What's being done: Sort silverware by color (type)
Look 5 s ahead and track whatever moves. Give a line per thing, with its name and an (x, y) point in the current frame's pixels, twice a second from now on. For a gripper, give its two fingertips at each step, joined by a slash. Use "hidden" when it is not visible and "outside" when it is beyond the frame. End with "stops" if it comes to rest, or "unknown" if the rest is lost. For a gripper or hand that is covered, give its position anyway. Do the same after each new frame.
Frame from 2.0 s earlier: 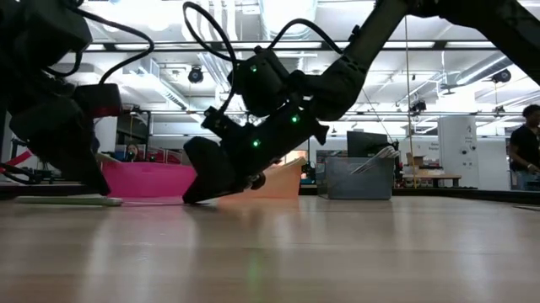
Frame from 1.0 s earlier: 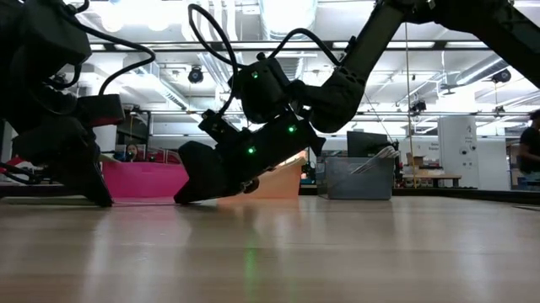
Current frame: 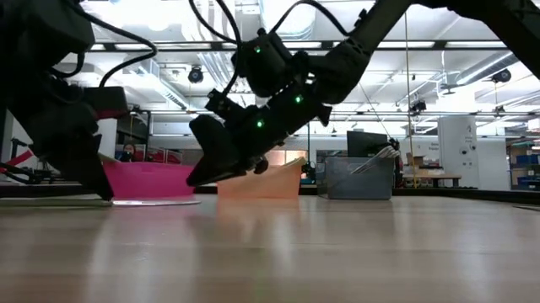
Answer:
robot's left gripper: (108, 194)/(108, 194) (103, 176)/(103, 176) (75, 184)/(74, 184) (74, 202)/(69, 203) (75, 207)/(72, 208) (76, 204)/(76, 204) (77, 180)/(77, 180) (69, 190)/(69, 190) stops
robot's right gripper: (186, 183)/(190, 183) (189, 178)/(192, 178) (184, 210)/(188, 209) (183, 212)/(187, 212) (182, 212)/(186, 212) (182, 208)/(186, 207) (183, 177)/(187, 177) (180, 171)/(184, 171) (173, 166)/(176, 167) (158, 163)/(166, 164) (162, 199)/(169, 197)

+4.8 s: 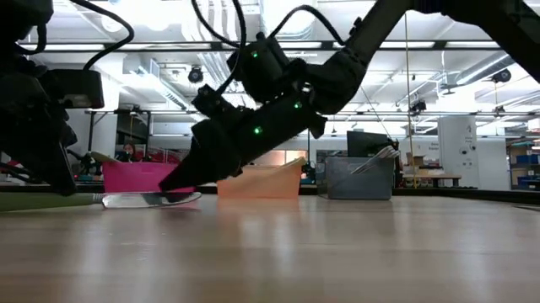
green-handled table knife: (89, 199) (89, 199) (89, 199) (91, 199) (100, 199) (99, 198) (98, 192) (96, 177) (103, 118) (141, 44) (159, 36)
robot's left gripper: (70, 191)/(70, 191) (71, 191)/(71, 191) (71, 191)/(71, 191) (79, 188)/(76, 187) (111, 166)/(108, 164) (117, 179)/(116, 182) (114, 203)/(114, 205) (111, 182)/(111, 182) (128, 121)/(128, 121) (158, 36)/(158, 35) (178, 37)/(178, 36)
robot's right gripper: (160, 187)/(169, 185) (159, 209)/(165, 207) (159, 207)/(159, 207) (162, 211)/(162, 211) (163, 212)/(163, 212) (163, 213)/(163, 213) (163, 213)/(163, 213) (166, 177)/(170, 178) (197, 71)/(199, 78) (228, 52)/(230, 62) (198, 19)/(199, 34)

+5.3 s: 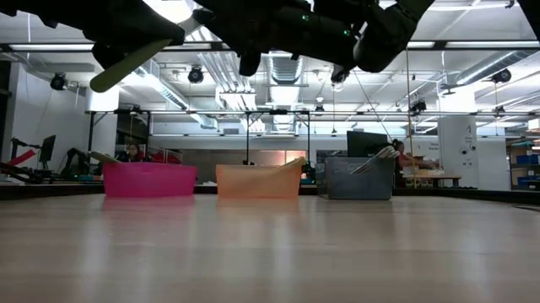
green-handled table knife: (165, 40) (165, 40) (195, 97) (216, 127) (217, 177) (204, 202) (201, 205) (202, 203) (196, 199) (184, 198) (173, 205)
robot's left gripper: (181, 38)/(181, 37) (182, 40)/(182, 37) (174, 66)/(177, 61) (178, 92)/(185, 89) (205, 124)/(214, 125) (190, 178)/(186, 185) (191, 195)/(182, 200) (180, 217)/(179, 217) (183, 196)/(183, 196) (184, 174)/(184, 174) (171, 187)/(171, 187)
robot's right gripper: (193, 7)/(193, 20) (193, 17)/(193, 17) (203, 65)/(203, 66) (217, 72)/(217, 73) (221, 81)/(221, 81) (234, 111)/(234, 111) (236, 117)/(237, 117) (242, 126)/(242, 126) (262, 129)/(262, 129) (270, 124)/(270, 124) (273, 129)/(273, 129)

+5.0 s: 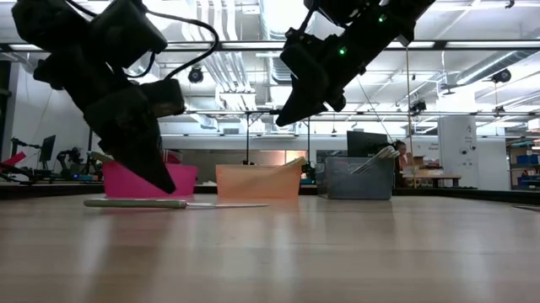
green-handled table knife: (173, 205) (173, 205) (173, 205) (178, 205) (166, 204) (166, 204) (166, 205) (167, 205) (163, 204) (156, 205) (154, 205)
robot's left gripper: (171, 187)/(171, 187) (177, 185)/(176, 183) (173, 216)/(173, 218) (179, 208)/(179, 208) (177, 176)/(177, 176) (168, 180)/(168, 180) (170, 195)/(169, 198) (176, 213)/(177, 216) (173, 208)/(173, 208) (163, 169)/(163, 169) (147, 151)/(147, 151)
robot's right gripper: (273, 129)/(273, 129) (272, 129)/(272, 129) (272, 129)/(272, 129) (275, 134)/(275, 134) (282, 144)/(282, 144) (272, 135)/(272, 135) (265, 126)/(265, 126) (270, 134)/(270, 134) (271, 137)/(271, 137) (261, 125)/(261, 125) (262, 125)/(262, 125)

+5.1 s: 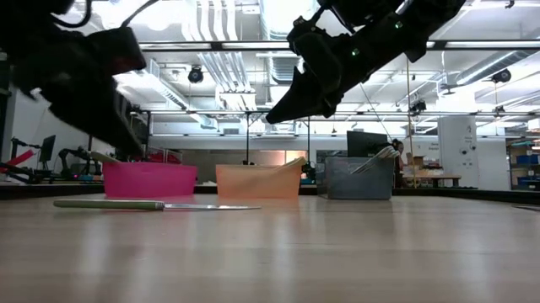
robot's left gripper: (141, 152)/(141, 152) (155, 179)/(154, 180) (152, 207)/(150, 214) (160, 209)/(160, 210) (165, 170)/(165, 170) (153, 160)/(153, 160) (152, 187)/(152, 187) (158, 184)/(156, 185) (165, 180)/(159, 183) (164, 199)/(159, 202) (167, 215)/(165, 218)
robot's right gripper: (262, 126)/(262, 126) (262, 125)/(262, 125) (262, 126)/(262, 126) (261, 128)/(261, 128) (256, 117)/(256, 117) (256, 117)/(256, 117) (258, 115)/(258, 115) (258, 113)/(259, 113) (260, 123)/(260, 123) (259, 136)/(259, 136) (259, 136)/(259, 136)

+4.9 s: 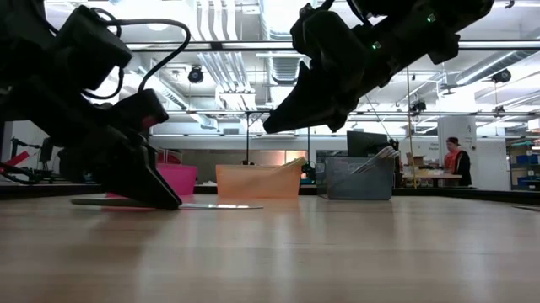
robot's left gripper: (168, 215)/(165, 218) (169, 205)/(169, 205) (176, 160)/(176, 160) (163, 159)/(163, 159) (142, 186)/(142, 185) (145, 191)/(140, 191) (158, 201)/(152, 206) (160, 213)/(159, 214) (167, 191)/(167, 191) (155, 167)/(155, 167) (154, 159)/(154, 159)
robot's right gripper: (259, 136)/(259, 136) (259, 136)/(259, 136) (258, 132)/(258, 132) (257, 124)/(257, 124) (259, 127)/(259, 127) (258, 127)/(259, 127) stops

